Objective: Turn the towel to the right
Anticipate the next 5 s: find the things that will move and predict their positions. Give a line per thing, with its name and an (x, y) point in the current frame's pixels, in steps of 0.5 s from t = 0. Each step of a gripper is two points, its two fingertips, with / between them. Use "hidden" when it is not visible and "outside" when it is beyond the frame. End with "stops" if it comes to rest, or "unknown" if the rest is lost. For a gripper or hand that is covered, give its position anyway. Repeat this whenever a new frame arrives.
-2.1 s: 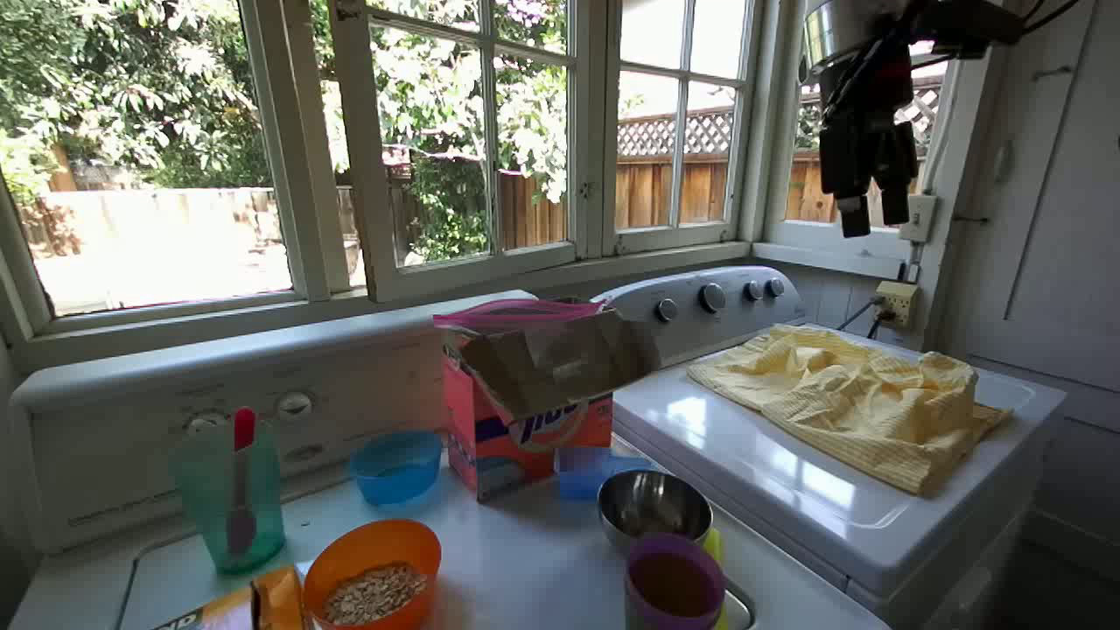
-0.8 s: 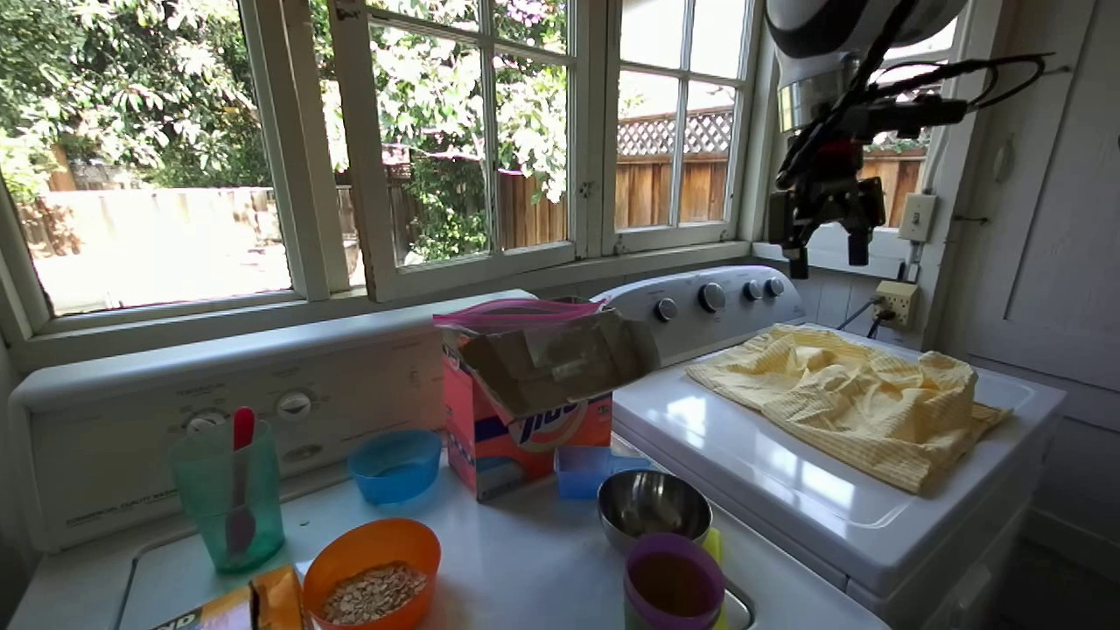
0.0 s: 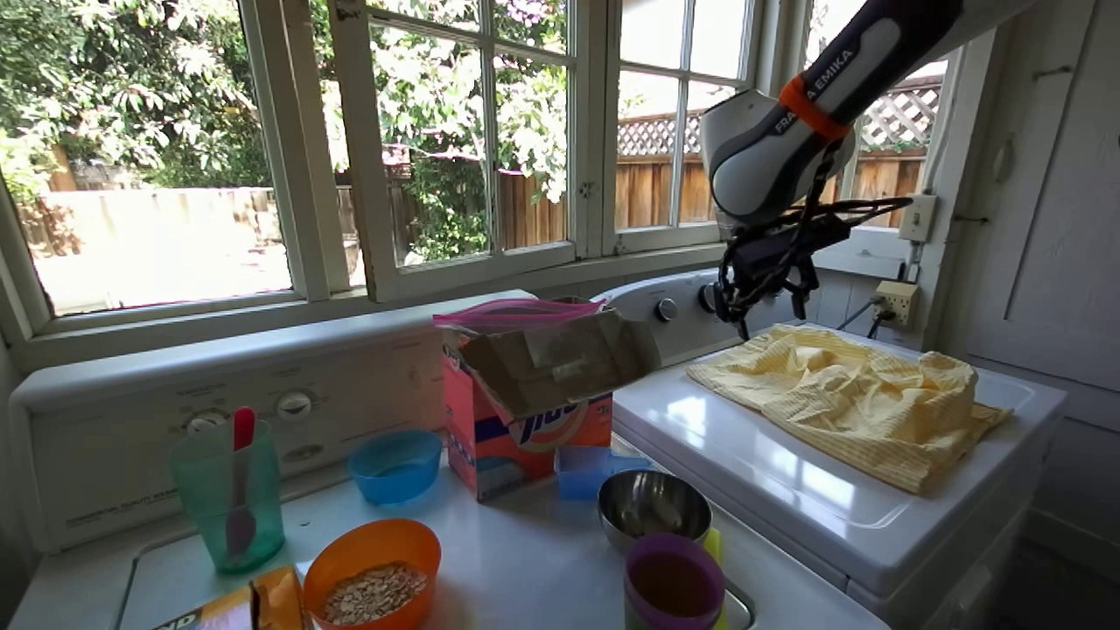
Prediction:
yellow striped towel: (847, 399) (847, 399) (847, 399) (847, 399) (847, 399) (847, 399) (847, 399) (848, 399) (839, 402) (816, 408) (806, 405)
gripper: (798, 317)/(747, 337) (791, 313)/(744, 337) (741, 325)/(702, 350) (733, 327)/(695, 351) (726, 343)/(689, 366) (721, 352)/(685, 375) (715, 361)/(694, 374) (705, 368)/(702, 370) (683, 352)/(683, 352) (651, 364)/(650, 365) (694, 331)/(693, 331)

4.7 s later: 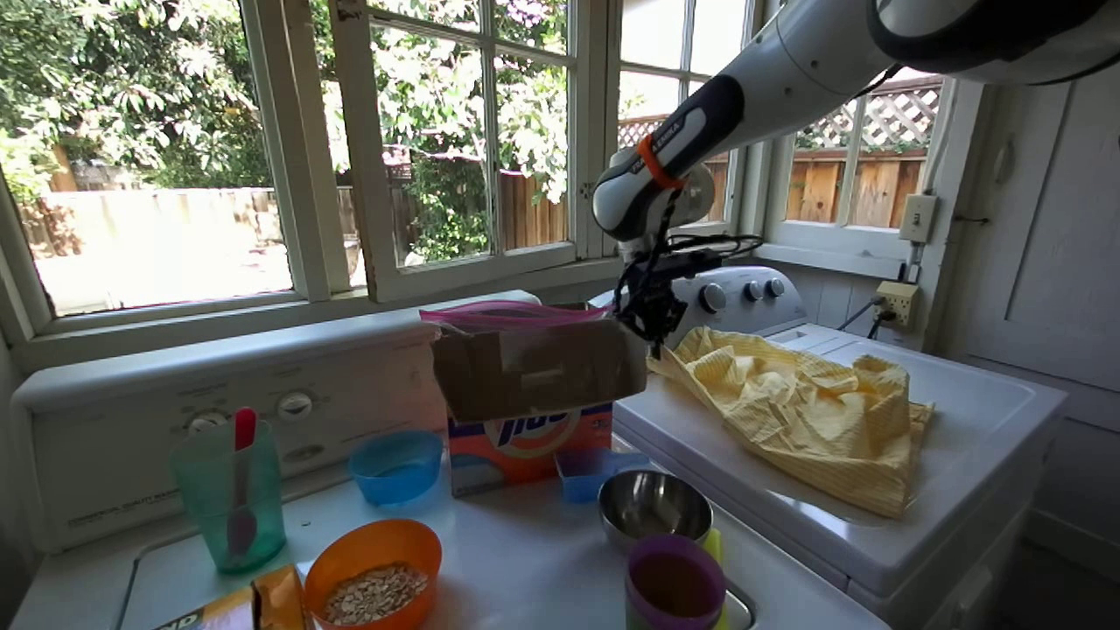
yellow striped towel: (805, 411) (807, 400) (810, 389) (811, 382) (812, 376) (814, 376) stops
gripper: (660, 357)/(658, 357) (726, 313)/(725, 313) (758, 306)/(758, 307) (768, 323)/(768, 323) (801, 307)/(800, 307) (806, 320)/(805, 320) (820, 326)/(819, 326) (850, 325)/(849, 325) (838, 317)/(836, 318) (793, 305)/(770, 312) (770, 322)/(727, 331)

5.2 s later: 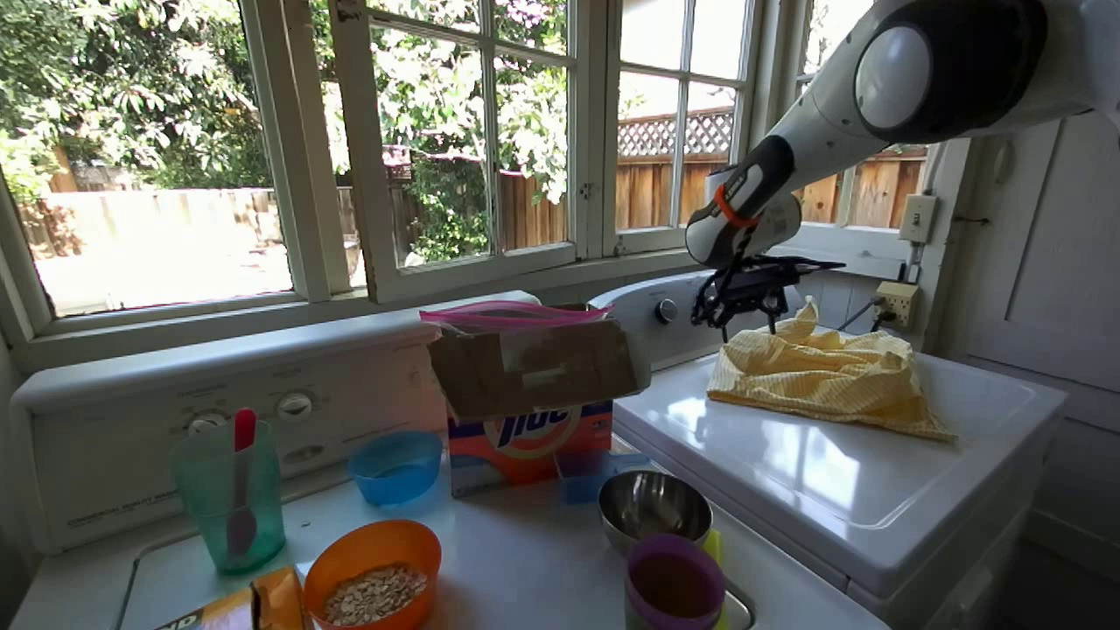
gripper: (770, 331)/(727, 340) (747, 367)/(724, 372) (726, 389)/(725, 389) (724, 395)/(724, 396) (736, 403)/(736, 404) (741, 413)/(741, 413) (710, 395)/(710, 395) (706, 378)/(706, 378) (759, 336)/(759, 336) (739, 338)/(738, 338) (742, 330)/(728, 332)

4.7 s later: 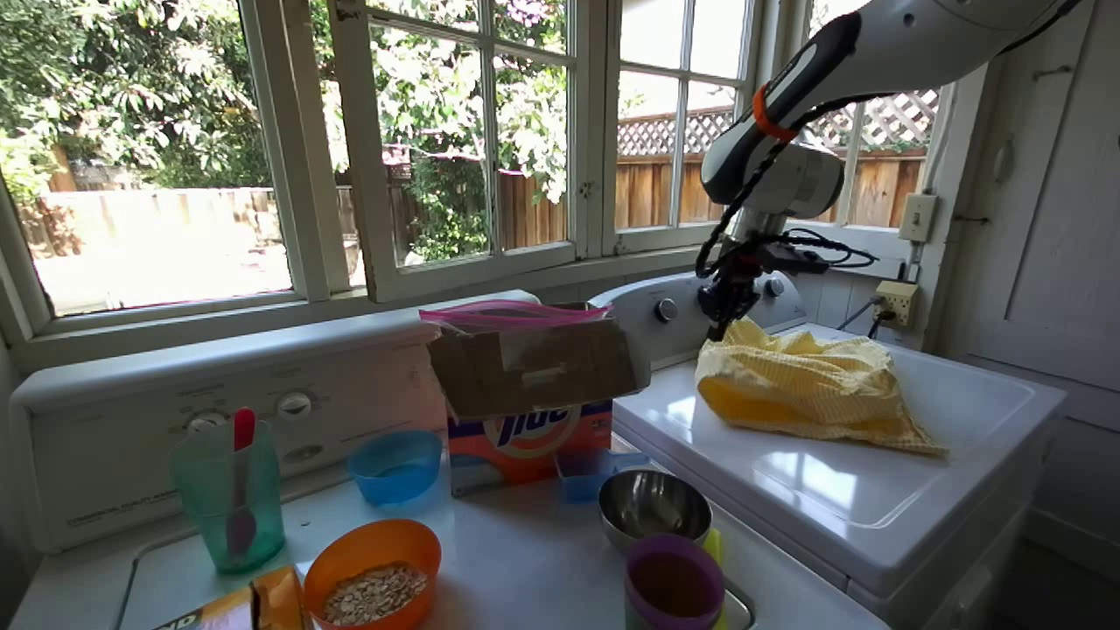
gripper: (716, 340)/(713, 340) (785, 316)/(759, 322) (859, 322)/(814, 336) (866, 329)/(834, 336) (858, 333)/(844, 335) (837, 329)/(837, 329) (839, 342)/(838, 342) (836, 351)/(836, 351) (852, 357)/(851, 357) (889, 367)/(889, 367) (914, 376)/(913, 375)

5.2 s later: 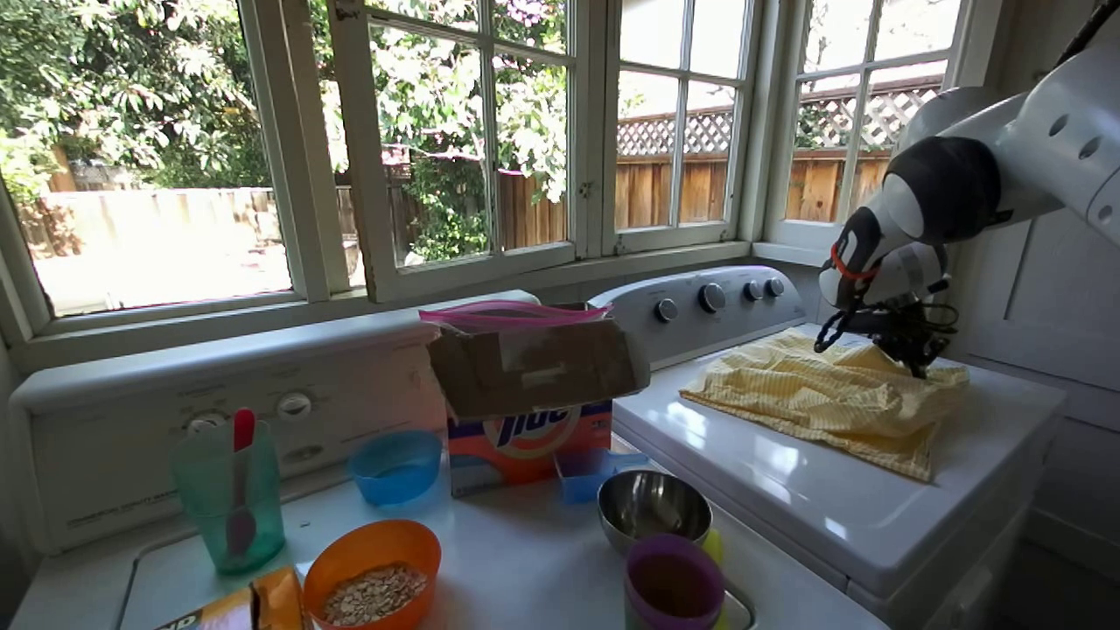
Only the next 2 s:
gripper: (921, 379)/(921, 379) (937, 388)/(937, 388) (946, 390)/(939, 388) (937, 342)/(904, 337) (890, 305)/(841, 304)

